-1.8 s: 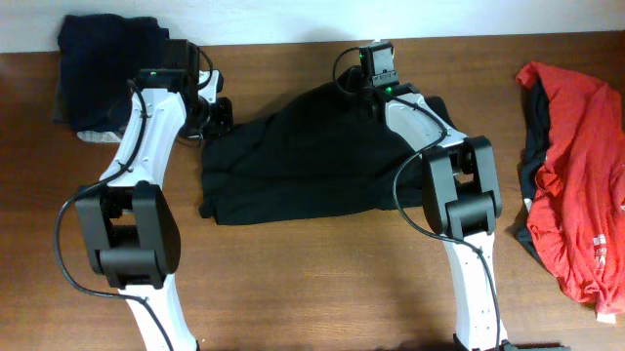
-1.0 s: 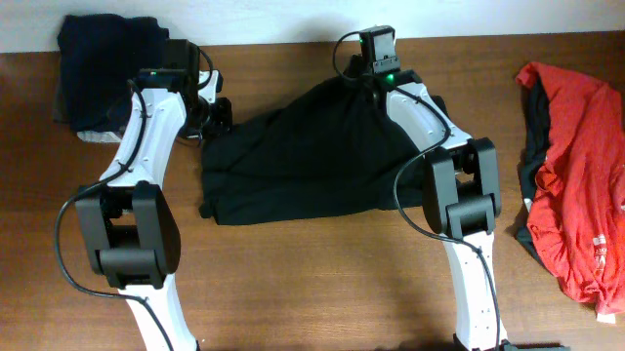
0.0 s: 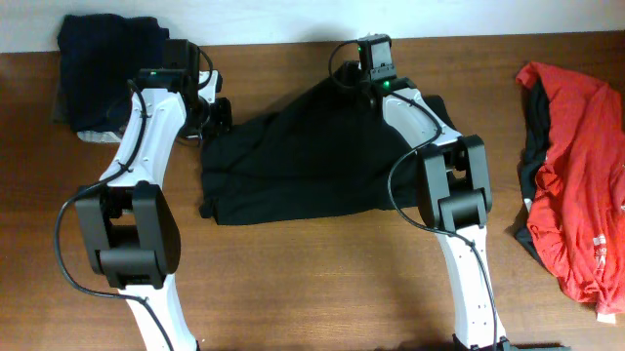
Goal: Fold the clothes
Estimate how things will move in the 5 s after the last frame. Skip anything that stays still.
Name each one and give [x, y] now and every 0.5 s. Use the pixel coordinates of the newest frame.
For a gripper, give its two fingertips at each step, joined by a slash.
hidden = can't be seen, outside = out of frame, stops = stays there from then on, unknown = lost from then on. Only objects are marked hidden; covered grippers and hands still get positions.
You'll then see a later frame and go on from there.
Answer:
robot's right gripper: [343, 72]/[365, 76] [348, 72]/[355, 73] [354, 73]/[354, 73] [369, 72]/[370, 72] [377, 61]/[378, 61] [373, 66]/[401, 70] [353, 59]/[379, 63] [359, 71]/[383, 75] [357, 73]/[375, 76] [368, 69]/[368, 69] [384, 74]/[384, 74]

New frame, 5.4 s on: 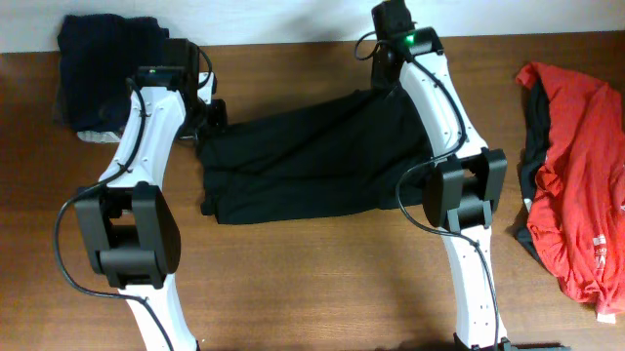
robot's left gripper: [213, 132]/[213, 132] [204, 137]/[204, 137] [203, 140]/[203, 140] [205, 140]/[205, 140] [205, 139]/[205, 139] [206, 139]/[206, 139] [206, 138]/[206, 138] [206, 138]/[206, 138] [206, 139]/[206, 139] [206, 147]/[206, 147] [206, 164]/[206, 164]
robot's right gripper: [399, 78]/[399, 78] [408, 86]/[410, 86] [381, 82]/[402, 83] [366, 99]/[388, 101] [371, 101]/[380, 102] [367, 100]/[399, 91] [369, 103]/[385, 94] [376, 104]/[376, 104] [385, 103]/[385, 103] [410, 105]/[411, 105] [415, 105]/[415, 105]

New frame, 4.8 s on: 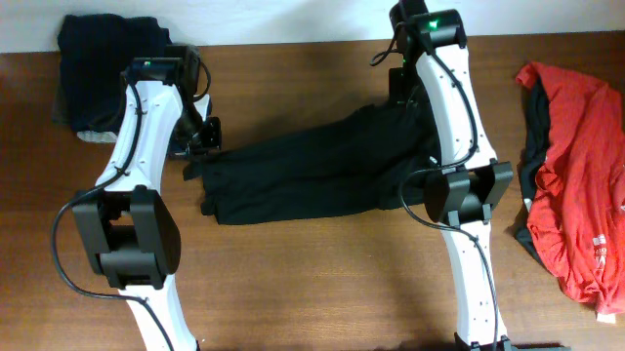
robot's left gripper: [206, 161]/[206, 161] [207, 151]/[207, 151] [209, 117]/[209, 117] [213, 114]/[213, 114] [207, 146]/[215, 145] [210, 143]/[217, 143] [257, 135]/[257, 135] [265, 165]/[265, 165] [230, 154]/[231, 154] [215, 140]/[220, 140] [204, 126]/[215, 126]
robot's right gripper: [415, 104]/[415, 104] [418, 97]/[418, 97] [434, 100]/[435, 100] [440, 113]/[440, 113] [429, 129]/[450, 130] [430, 124]/[440, 125] [411, 123]/[411, 123] [399, 149]/[399, 149] [418, 149]/[419, 149] [422, 145]/[422, 145] [435, 129]/[438, 129]

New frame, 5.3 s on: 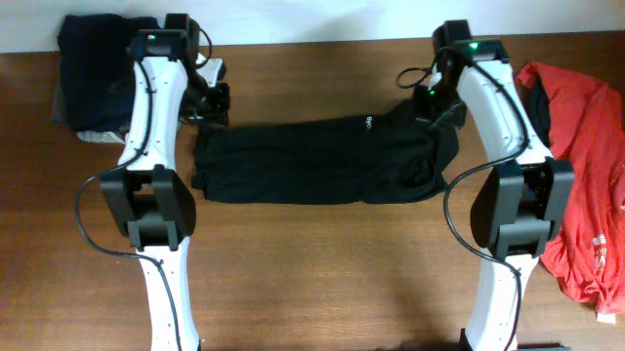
robot's left gripper: [219, 123]/[229, 122] [239, 153]/[249, 153] [229, 154]/[235, 154] [202, 133]/[231, 131] [123, 118]/[175, 107] [155, 162]/[194, 146] [170, 166]/[204, 152] [175, 165]/[208, 151] [191, 165]/[222, 152] [214, 159]/[241, 147] [233, 160]/[248, 154]
robot's right gripper: [420, 127]/[421, 127] [414, 158]/[414, 158] [435, 162]/[435, 162] [447, 123]/[483, 132] [440, 124]/[490, 135] [450, 120]/[505, 127] [458, 120]/[513, 128] stops

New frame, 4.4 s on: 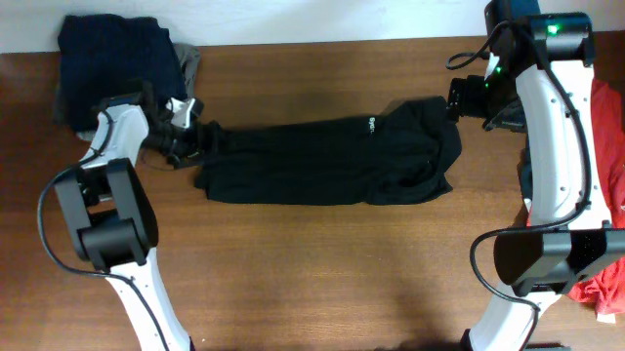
black shirt: [333, 159] [335, 159] [337, 159] [289, 163] [274, 162] [292, 161] [296, 161] [300, 161] stops
robot's left gripper: [210, 160]/[237, 147] [231, 159]/[250, 152] [235, 165]/[236, 164] [179, 167]/[182, 167] [177, 155]/[180, 154] [218, 153]/[230, 153] [234, 150]/[266, 154] [233, 138]/[251, 139] [252, 156]/[252, 156] [276, 156]/[276, 156] [273, 138]/[273, 138]

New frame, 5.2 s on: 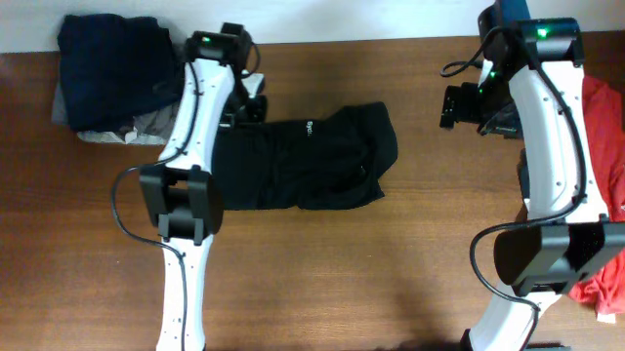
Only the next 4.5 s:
black shirt: [304, 161] [304, 161] [304, 161] [304, 161] [304, 161] [304, 161] [304, 161] [318, 161] [307, 162] [284, 162]
robot's left gripper: [252, 134]/[252, 134] [264, 134]/[264, 134] [278, 137]/[280, 137] [200, 134]/[220, 132] [177, 151]/[217, 144] [208, 165]/[237, 159] [222, 169]/[248, 161] [253, 170]/[259, 169] [231, 173]/[236, 171] [192, 174]/[220, 164]
robot's right gripper: [450, 128]/[504, 136] [446, 130]/[499, 138] [446, 131]/[499, 140] [446, 131]/[499, 139] [446, 131]/[499, 140] [446, 131]/[499, 139] [446, 130]/[499, 138] [446, 131]/[499, 139] [446, 131]/[499, 139] [426, 118]/[476, 126]

